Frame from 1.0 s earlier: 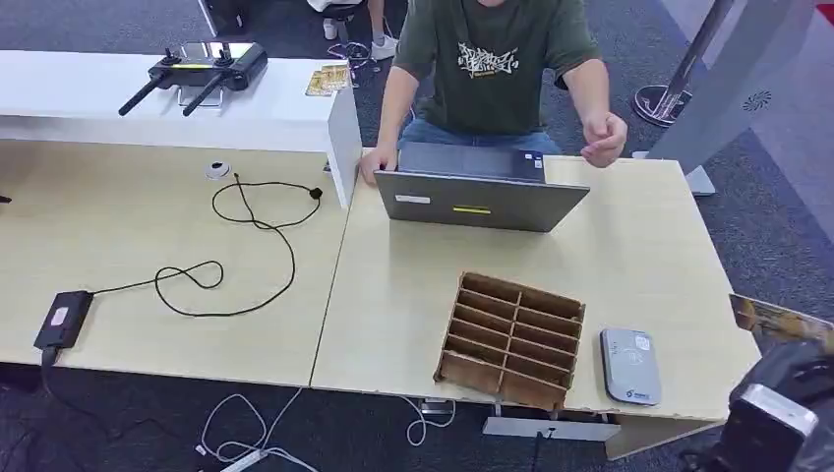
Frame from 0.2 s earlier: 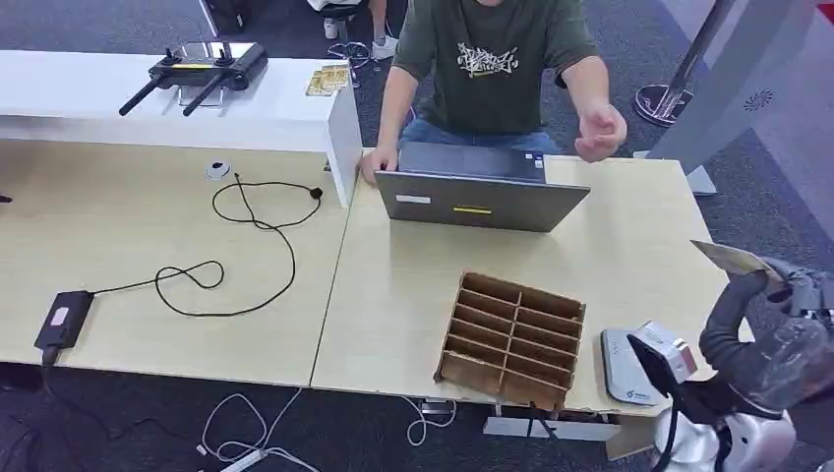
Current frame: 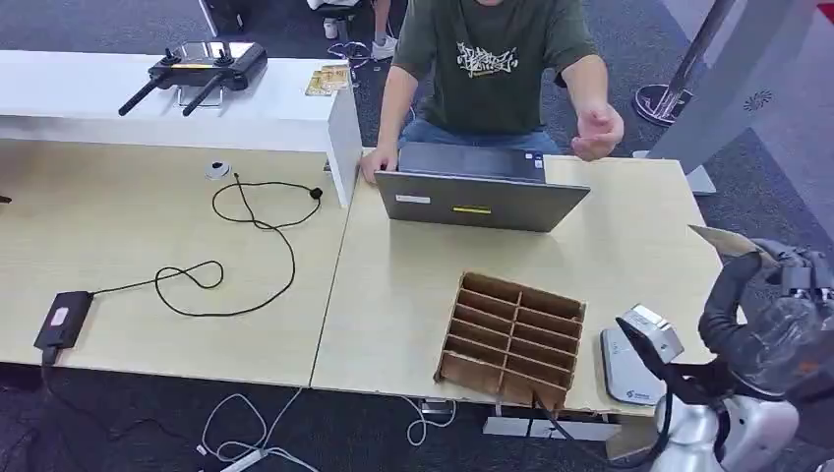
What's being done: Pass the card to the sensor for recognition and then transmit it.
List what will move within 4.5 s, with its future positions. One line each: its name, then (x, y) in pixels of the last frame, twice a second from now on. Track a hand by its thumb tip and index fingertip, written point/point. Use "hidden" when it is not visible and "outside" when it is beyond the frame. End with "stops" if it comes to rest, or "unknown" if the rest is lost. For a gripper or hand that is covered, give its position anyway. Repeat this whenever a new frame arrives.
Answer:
yellow printed card: (732, 244) (683, 189) (619, 141) (575, 130) (569, 134) (498, 109) (393, 80) (337, 72) (331, 76) (328, 78)
five-fingered robot hand: (752, 261)/(760, 246) (697, 200)/(705, 184) (632, 150)/(642, 136) (582, 136)/(597, 120) (571, 141)/(582, 124) (561, 160)/(586, 100) (564, 173)/(599, 94) (585, 195)/(637, 119) (636, 223)/(732, 162) (691, 244)/(830, 198)
human hand on the right: (579, 140)/(573, 146) (577, 137)/(571, 142) (594, 113)/(564, 132) (569, 116)/(546, 142) (566, 125)/(549, 145) (506, 107)/(497, 120) (407, 82)/(407, 81) (350, 68)/(348, 65) (424, 40)/(417, 38) (529, 3)/(521, 0)

